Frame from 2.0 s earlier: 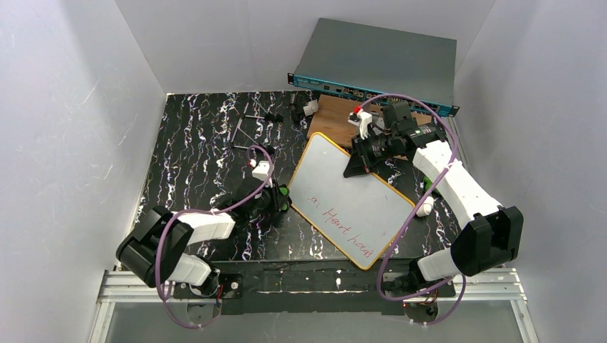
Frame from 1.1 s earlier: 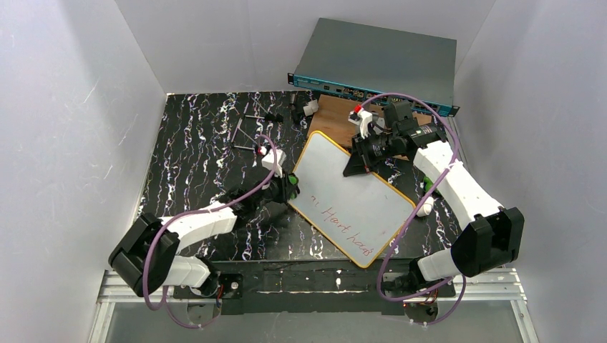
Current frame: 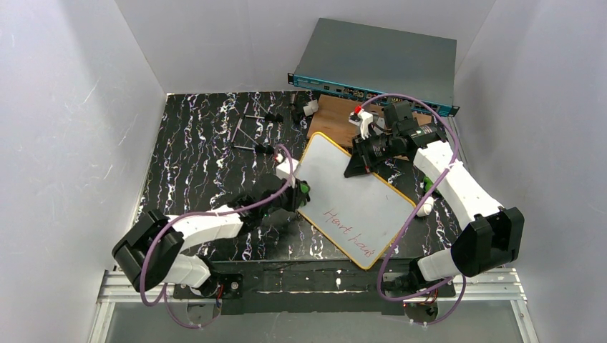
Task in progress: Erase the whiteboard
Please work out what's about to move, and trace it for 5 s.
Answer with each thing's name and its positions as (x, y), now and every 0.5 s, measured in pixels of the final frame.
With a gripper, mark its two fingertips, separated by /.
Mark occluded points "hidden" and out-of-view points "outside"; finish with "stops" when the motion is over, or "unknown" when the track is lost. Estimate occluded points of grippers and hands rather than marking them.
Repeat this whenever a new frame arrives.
green bone-shaped eraser: (303, 193) (314, 207) (318, 208) (322, 211) (321, 210) (327, 218) (312, 210) (330, 217) (312, 202) (332, 212) (314, 201)
robot's left gripper: (301, 192)/(305, 194) (313, 205)/(317, 208) (318, 209)/(321, 212) (310, 202)/(314, 204) (332, 216)/(335, 220) (310, 207)/(314, 210) (312, 214)/(315, 217) (324, 216)/(327, 219) (315, 204)/(319, 207) (329, 210)/(333, 214) (312, 202)/(316, 205)

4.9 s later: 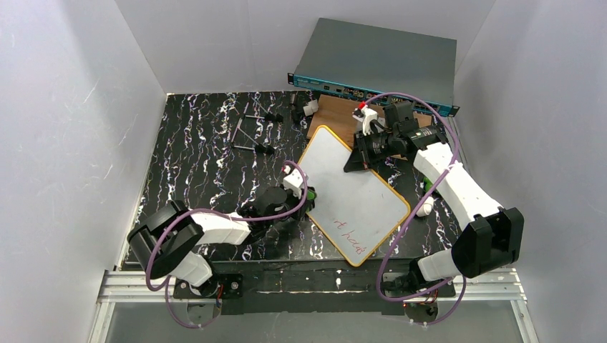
green bone-shaped eraser: (310, 198) (332, 216) (322, 210) (332, 212) (320, 215) (316, 219) (328, 222) (337, 222) hidden hidden hidden
robot's left gripper: (308, 198)/(312, 200) (331, 216)/(334, 220) (319, 207)/(323, 210) (328, 211)/(331, 215) (318, 216)/(322, 220) (312, 219)/(316, 222) (334, 228)/(337, 232) (321, 209)/(325, 212) (338, 224)/(341, 228) (348, 231)/(350, 236) (330, 215)/(334, 219)
robot's right gripper: (344, 168)/(345, 168) (346, 169)/(346, 169) (344, 169)/(344, 168) (342, 171)/(343, 170) (341, 171)/(342, 171) (343, 172)/(343, 172) (345, 171)/(345, 171) (342, 169)/(343, 169) (347, 170)/(347, 170) (348, 170)/(349, 170) (335, 156)/(335, 156)

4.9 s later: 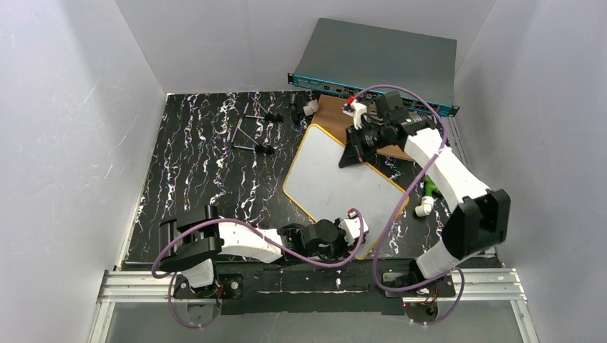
yellow-framed whiteboard: (342, 191) (339, 181) (336, 176) (336, 176) (335, 173) (336, 172) (337, 174) (336, 173) (336, 176) stops
robot's left gripper: (354, 236)/(356, 241) (319, 207)/(323, 211) (319, 212)/(322, 216) (353, 226)/(355, 230) (339, 213)/(343, 216) (326, 203)/(330, 206) (357, 216)/(361, 220) (336, 198)/(340, 201) (336, 200)/(340, 203) (363, 227)/(366, 231) (356, 222)/(359, 225)
robot's right gripper: (340, 164)/(341, 164) (335, 154)/(335, 153) (330, 153)/(331, 153) (330, 153)/(331, 152) (329, 148)/(329, 147) (331, 147)/(331, 147) (332, 151)/(333, 151) (331, 148)/(331, 148) (332, 151)/(332, 151) stops

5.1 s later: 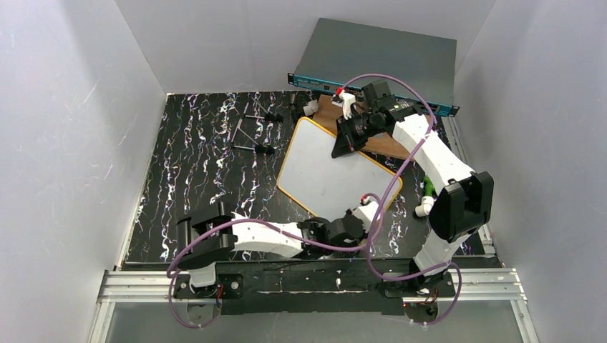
green bone-shaped eraser: hidden hidden hidden hidden (345, 193) (329, 194) hidden hidden hidden (365, 185) (360, 204)
robot's left gripper: (360, 225)/(364, 229) (343, 208)/(348, 211) (352, 236)/(355, 240) (348, 237)/(351, 241) (343, 201)/(347, 205) (327, 197)/(331, 200) (339, 233)/(342, 237) (344, 232)/(347, 236) (366, 204)/(370, 208) (350, 170)/(354, 173) (365, 213)/(368, 217)

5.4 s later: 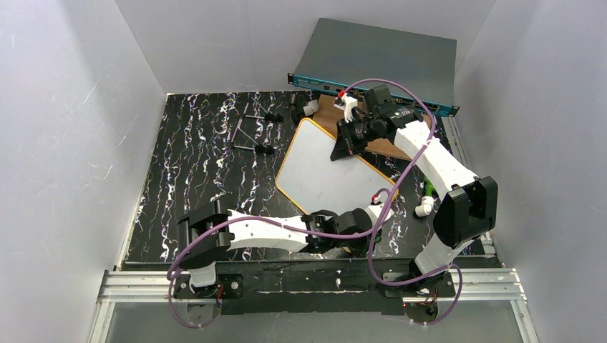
yellow-framed whiteboard: (334, 183) (334, 184) (334, 184) (335, 185) (336, 184) (344, 186) (357, 188) (365, 190) (364, 192) (358, 198) (357, 199)
green bone-shaped eraser: (376, 236) (368, 221) hidden hidden (374, 201) (319, 201) hidden hidden (285, 217) stops
robot's left gripper: (367, 236)/(371, 241) (362, 220)/(366, 224) (362, 219)/(366, 223) (362, 232)/(365, 236) (366, 199)/(370, 203) (306, 201)/(311, 203) (281, 214)/(297, 216) (277, 209)/(301, 213) (278, 214)/(302, 220) (283, 211)/(305, 220) (276, 196)/(298, 207)
robot's right gripper: (331, 157)/(332, 157) (331, 157)/(332, 157) (333, 159)/(333, 158) (332, 159)/(333, 158) (334, 158)/(334, 157) (339, 160)/(340, 160) (353, 167)/(353, 166) (357, 170)/(357, 169) (358, 172)/(358, 171) (352, 178)/(352, 178) (353, 178)/(353, 177)

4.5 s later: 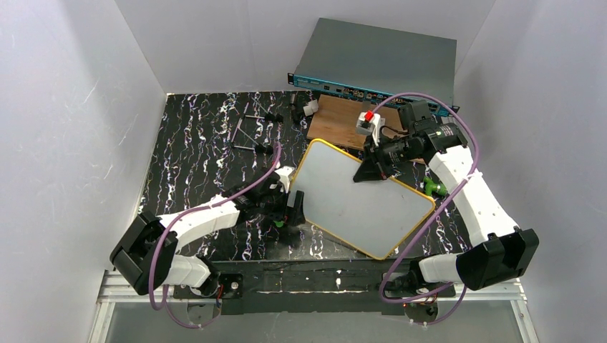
yellow-framed whiteboard: (358, 198) (357, 199) (357, 201) (356, 202) (354, 204) (354, 206) (335, 203) (282, 174) (248, 140) (247, 113) (246, 87)
robot's left gripper: (282, 213)/(304, 220) (276, 205)/(299, 213) (287, 176)/(302, 193) (309, 184)/(312, 193) (311, 186)/(312, 193) (313, 195)/(313, 196) (293, 195)/(294, 196) (242, 182)/(243, 182) (232, 125)/(234, 125) (227, 90)/(229, 90) (229, 92)/(231, 91)
robot's right gripper: (353, 178)/(353, 177) (353, 176)/(353, 176) (354, 181)/(354, 180) (354, 184)/(354, 183) (353, 185)/(354, 184) (353, 186)/(353, 186) (370, 153)/(373, 135) (374, 168)/(378, 154) (370, 181)/(375, 168) stops

